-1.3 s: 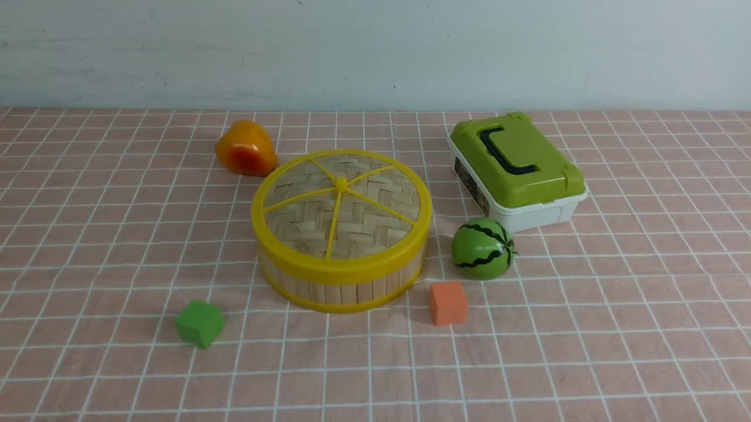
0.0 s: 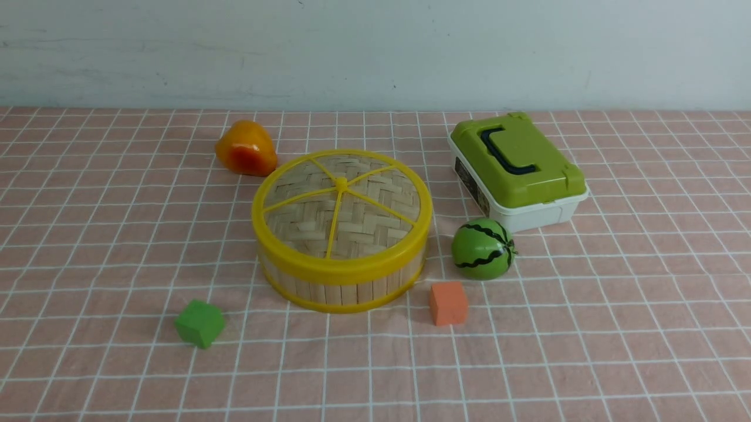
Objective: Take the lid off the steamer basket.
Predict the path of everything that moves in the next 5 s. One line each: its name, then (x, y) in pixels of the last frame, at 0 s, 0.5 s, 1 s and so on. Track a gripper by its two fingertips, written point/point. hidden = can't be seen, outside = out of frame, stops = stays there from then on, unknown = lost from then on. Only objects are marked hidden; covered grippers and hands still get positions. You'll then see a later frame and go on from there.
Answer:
woven bamboo steamer lid with yellow rim: (341, 212) (341, 212) (341, 212) (341, 212) (341, 212) (341, 212) (341, 212) (342, 200) (259, 154) (142, 146) (164, 233)
robot's left gripper: outside outside outside (8, 185)/(8, 185) (246, 173)/(246, 173) (336, 148)/(339, 148) (335, 171)/(364, 175) (348, 180)/(358, 180) (286, 60)/(298, 61) (136, 132)/(147, 131) (163, 201)/(174, 199)

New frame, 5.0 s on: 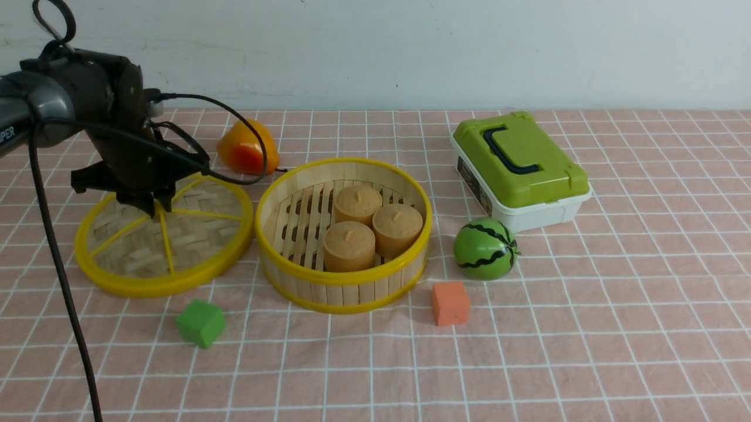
robot's left gripper: (163, 201)/(174, 199) (102, 6)/(106, 5) outside (31, 343)/(31, 343) outside outside stops

